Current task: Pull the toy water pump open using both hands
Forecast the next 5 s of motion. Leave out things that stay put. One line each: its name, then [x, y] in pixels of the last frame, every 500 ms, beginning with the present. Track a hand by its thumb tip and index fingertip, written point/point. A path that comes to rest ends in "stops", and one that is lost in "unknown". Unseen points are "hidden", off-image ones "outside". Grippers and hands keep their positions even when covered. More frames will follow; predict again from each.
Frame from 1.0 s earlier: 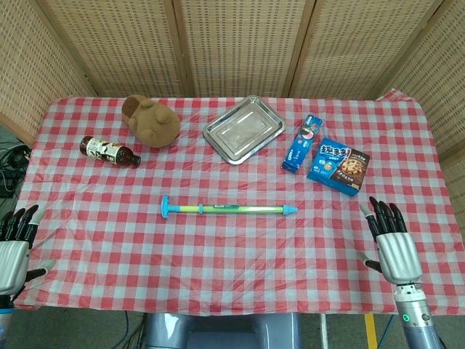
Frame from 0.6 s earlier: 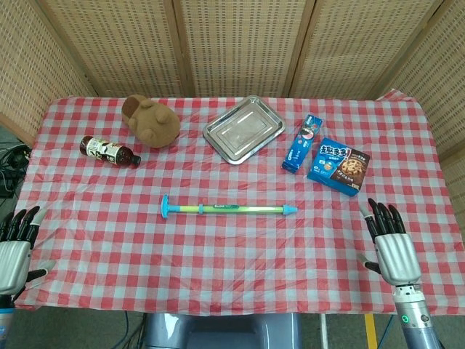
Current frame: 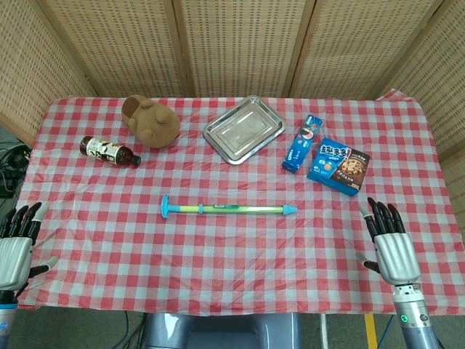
green and blue toy water pump: [228, 209] [228, 209] [228, 209] [228, 209] [228, 209] [228, 209] [228, 209] [229, 215] [224, 204] [221, 191] [216, 188]
left robot hand: [57, 258]/[48, 204] [78, 225]/[69, 175] [119, 206]/[119, 184] [154, 208]/[155, 188] [170, 212]/[173, 195] [178, 217]/[182, 198] [179, 220]/[184, 201] [179, 217]/[183, 201] [172, 206]/[175, 188] [164, 198]/[166, 179] [158, 194]/[161, 176]
right robot hand: [357, 254]/[359, 205] [352, 252]/[354, 203] [353, 248]/[357, 196] [352, 249]/[356, 198] [353, 248]/[357, 196] [354, 248]/[359, 196] [353, 249]/[358, 196] [353, 249]/[359, 196] [349, 251]/[356, 199] [338, 243]/[343, 195] [315, 222]/[316, 180]

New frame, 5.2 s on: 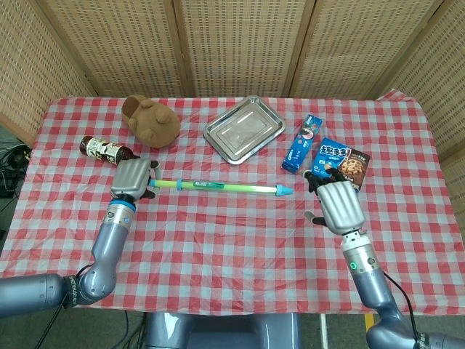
green and blue toy water pump: [214, 186] [219, 188] [223, 191] [225, 193] [225, 195] [225, 195] [226, 194] [224, 195] [226, 193] [230, 192] [232, 195]
left robot hand: [156, 193]/[159, 175] [160, 193]/[162, 177] [164, 196]/[166, 180] [166, 198]/[168, 182] [166, 199]/[168, 183] [160, 200]/[162, 184] [147, 199]/[149, 183] [134, 200]/[135, 184] [129, 200]/[130, 184] [129, 200]/[129, 184] [132, 205]/[133, 189]
right robot hand: [306, 213]/[305, 174] [289, 209]/[285, 173] [285, 212]/[281, 179] [283, 212]/[282, 187] [285, 209]/[285, 191] [291, 207]/[292, 189] [304, 207]/[307, 189] [315, 206]/[318, 188] [324, 203]/[328, 185] [334, 200]/[339, 182] [336, 203]/[340, 184]

